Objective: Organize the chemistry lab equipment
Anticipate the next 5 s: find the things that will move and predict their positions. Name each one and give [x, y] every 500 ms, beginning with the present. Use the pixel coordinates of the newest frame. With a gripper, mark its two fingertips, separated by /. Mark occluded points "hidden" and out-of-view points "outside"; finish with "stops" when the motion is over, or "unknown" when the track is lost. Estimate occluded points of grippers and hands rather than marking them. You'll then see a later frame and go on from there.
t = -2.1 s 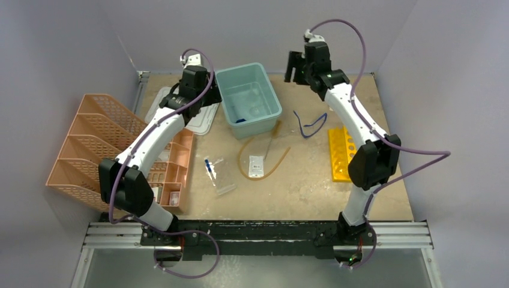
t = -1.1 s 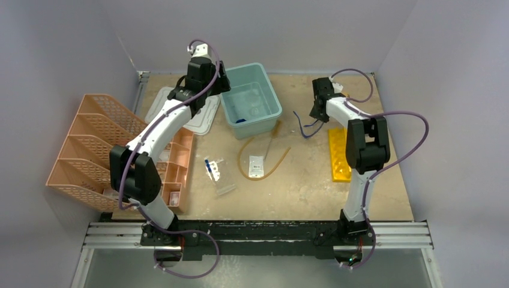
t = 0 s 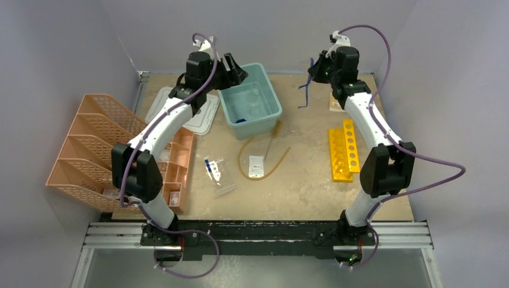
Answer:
blue safety glasses: [306, 81] [288, 76] [275, 77] [273, 76] [262, 68] [248, 65] [250, 67] [250, 76] [248, 82] [239, 85] [239, 86]
robot's left gripper: [233, 78]/[247, 74] [255, 77]/[267, 77] [255, 75]/[263, 76] [265, 81]/[266, 81] [258, 76]/[258, 76] [246, 78]/[247, 77] [249, 81]/[250, 80] [249, 87]/[249, 87] [246, 94]/[246, 94] [237, 97]/[238, 96] [235, 96]/[236, 96]
robot's right gripper: [310, 70]/[310, 70] [292, 65]/[292, 65] [279, 65]/[279, 65] [276, 66]/[277, 66] [271, 69]/[281, 67] [272, 83]/[277, 82] [258, 90]/[260, 89] [257, 86]/[260, 87] [257, 86]/[263, 86] [266, 81]/[274, 81] [274, 90]/[282, 92]

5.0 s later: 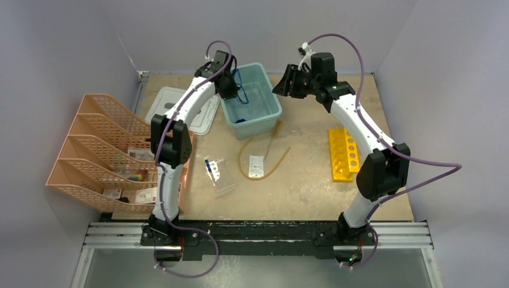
blue safety glasses: [239, 86] [238, 105] [234, 110] stops
test tube brush: [273, 138] [273, 138] [273, 138] [273, 138] [273, 138] [273, 138] [273, 139] [272, 140] [283, 134] [283, 91] [247, 91]
clear plastic pipette: [285, 134] [285, 134] [285, 134] [285, 134] [285, 134] [285, 134] hidden hidden [280, 152] [285, 161] [278, 159]
robot's left gripper: [235, 96]/[236, 96] [231, 107]/[231, 107] [230, 109]/[234, 108] [234, 88]/[239, 87] [207, 95]/[224, 93] [204, 108]/[221, 104] [201, 108]/[219, 104] [196, 109]/[214, 105] [195, 109]/[213, 105] [198, 113]/[215, 108] [195, 109]/[212, 103]
robot's right gripper: [274, 90]/[282, 92] [278, 94]/[287, 95] [281, 95]/[290, 96] [288, 100]/[298, 103] [288, 121]/[296, 127] [275, 142]/[282, 146] [267, 142]/[272, 144] [269, 142]/[269, 142] [282, 138]/[282, 138] [278, 97]/[278, 97] [248, 98]/[248, 98]

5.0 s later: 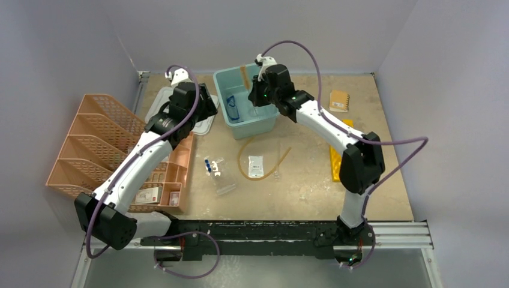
test tube brush: [247, 90] [240, 97] [239, 103] [242, 108] stops
clear plastic pipette: [278, 159] [285, 160] [288, 158] [290, 156] [291, 158] [291, 161] [288, 161] [286, 161] [286, 158] [280, 132] [260, 86]
robot's left gripper: [196, 110]/[212, 104] [192, 108]/[209, 102] [191, 109]/[207, 102] [191, 109]/[208, 103] [195, 106]/[212, 100] [196, 103]/[212, 97] [194, 103]/[210, 96] [193, 103]/[209, 96] [194, 103]/[209, 96] [203, 101]/[219, 95] [211, 101]/[227, 96]
robot's right gripper: [249, 97]/[249, 97] [237, 100]/[237, 100] [236, 107]/[238, 107] [237, 97]/[242, 97] [282, 115]/[297, 115] [287, 152]/[299, 151] [284, 159]/[290, 157] [284, 161]/[287, 160] [284, 160]/[284, 160] [284, 136]/[284, 136] [262, 90]/[262, 90]

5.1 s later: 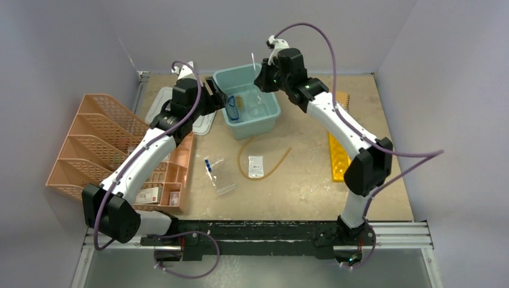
clear plastic pipette: [256, 77] [241, 101] [239, 110] stops
amber rubber tubing: [261, 162] [261, 162] [261, 162] [261, 162] [261, 162] [261, 162] [261, 162] [261, 162] [261, 162] hidden [264, 75]
robot's left gripper: [210, 102]/[226, 96] [202, 105]/[219, 99] [199, 107]/[216, 102] [199, 108]/[216, 102] [198, 106]/[215, 101] [197, 108]/[214, 102] [184, 111]/[201, 102] [173, 113]/[189, 103] [172, 114]/[189, 104] [165, 114]/[182, 102] [161, 110]/[177, 98]
robot's right gripper: [256, 82]/[256, 82] [237, 100]/[237, 100] [234, 113]/[234, 113] [233, 116]/[234, 116] [230, 112]/[237, 112] [251, 121]/[261, 118] [244, 167]/[249, 163] [243, 178]/[246, 174] [242, 176]/[242, 176] [236, 125]/[236, 125] [252, 63]/[252, 63]

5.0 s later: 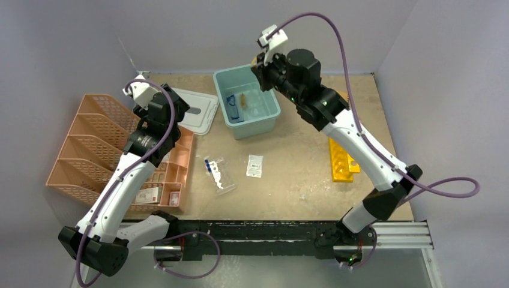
amber rubber tubing: [266, 76] [248, 72] [255, 84] [249, 93] [244, 101] [244, 101] [244, 102] [241, 108] stops
robot's left gripper: [161, 110]/[176, 98] [163, 110]/[178, 97] [164, 110]/[180, 97] [164, 110]/[180, 98] [162, 110]/[178, 98] [161, 111]/[177, 99] [160, 113]/[176, 101] [160, 113]/[176, 101] [169, 112]/[186, 100] [169, 113]/[185, 102] [172, 118]/[188, 107]
robot's right gripper: [253, 67]/[253, 67] [245, 56]/[245, 56] [242, 70]/[242, 70] [234, 82]/[234, 82] [230, 96]/[230, 96] [231, 90]/[231, 90] [229, 85]/[230, 85] [228, 85]/[235, 88] [249, 87]/[258, 87] [244, 159]/[255, 152] [249, 170]/[263, 163]

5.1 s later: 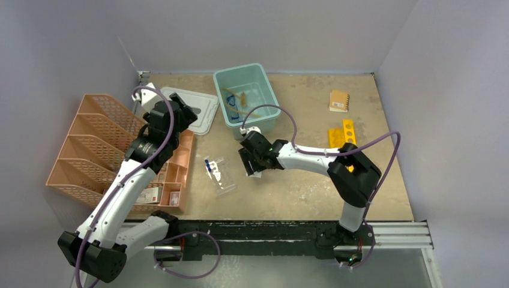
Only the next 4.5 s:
small white packet: [254, 165] [254, 165] [253, 144] [253, 121] [252, 97] [244, 109] [245, 114] stops
robot's left gripper: [173, 119]/[189, 108] [178, 121]/[193, 111] [178, 121]/[193, 111] [179, 120]/[195, 110] [184, 123]/[199, 113] [186, 115]/[200, 105] [190, 103]/[202, 94] [195, 101]/[202, 96] [196, 96]/[202, 91] [199, 93]/[204, 90]
robot's right gripper: [250, 170]/[263, 163] [254, 165]/[261, 163] [257, 162]/[257, 162] [263, 150]/[263, 150] [258, 97]/[258, 97] [247, 110]/[247, 110] [246, 95]/[251, 92] [265, 92]/[271, 90] [277, 96]/[283, 94] [280, 93]/[286, 91]

